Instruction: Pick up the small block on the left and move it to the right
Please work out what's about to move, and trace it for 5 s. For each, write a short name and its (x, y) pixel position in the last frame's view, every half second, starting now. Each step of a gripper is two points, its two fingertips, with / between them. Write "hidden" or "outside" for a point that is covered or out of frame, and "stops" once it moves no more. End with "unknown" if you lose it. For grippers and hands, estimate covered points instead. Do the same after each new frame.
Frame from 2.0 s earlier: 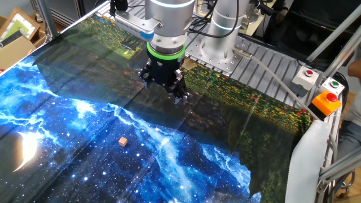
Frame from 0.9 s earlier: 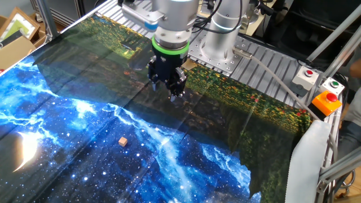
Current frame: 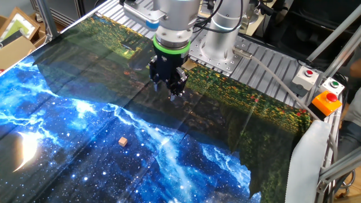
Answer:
black two-finger gripper: (156, 91)/(172, 100) (165, 94)/(168, 96) (165, 94)/(168, 96) (153, 102)/(156, 104) (139, 111)/(142, 113) (118, 123)/(121, 125) (119, 122)/(122, 123) (120, 120)/(123, 122) stops

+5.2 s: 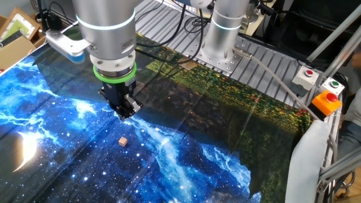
black two-finger gripper: (121, 119)/(124, 121) (121, 119)/(124, 120) (121, 119)/(124, 121) (121, 120)/(124, 121) (120, 121)/(123, 123) (119, 123)/(122, 125) (120, 126)/(122, 128) (121, 134)/(124, 136) (122, 138)/(125, 140) (122, 140)/(125, 142) (122, 141)/(125, 143)

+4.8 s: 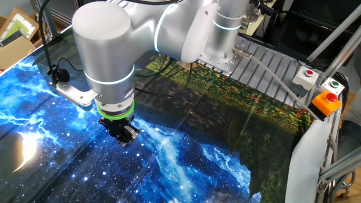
small wooden block: (123, 142) (123, 142) (123, 142) (123, 142) (123, 142) (123, 142) (123, 142) (123, 142) (123, 142) (123, 136) (122, 130)
black two-finger gripper: (122, 142)/(125, 143) (122, 141)/(125, 143) (122, 141)/(125, 142) (121, 140)/(125, 142) (116, 137)/(129, 144) (117, 138)/(129, 145) (117, 139)/(128, 145) (117, 139)/(128, 145) (117, 139)/(128, 145) (118, 133)/(127, 138) (118, 127)/(126, 132)

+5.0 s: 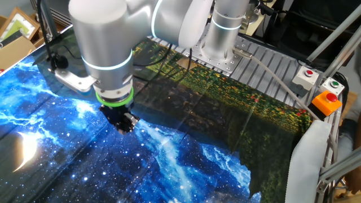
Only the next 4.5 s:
small wooden block: (122, 130) (127, 127) (130, 125) (144, 129) (155, 133) (160, 134) (161, 139) (150, 143) (146, 145) (146, 145)
black two-finger gripper: (118, 127)/(126, 132) (123, 124)/(131, 129) (126, 122)/(134, 126) (140, 127)/(148, 131) (151, 130)/(159, 135) (156, 132)/(164, 136) (157, 136)/(165, 140) (157, 137)/(169, 145) stops

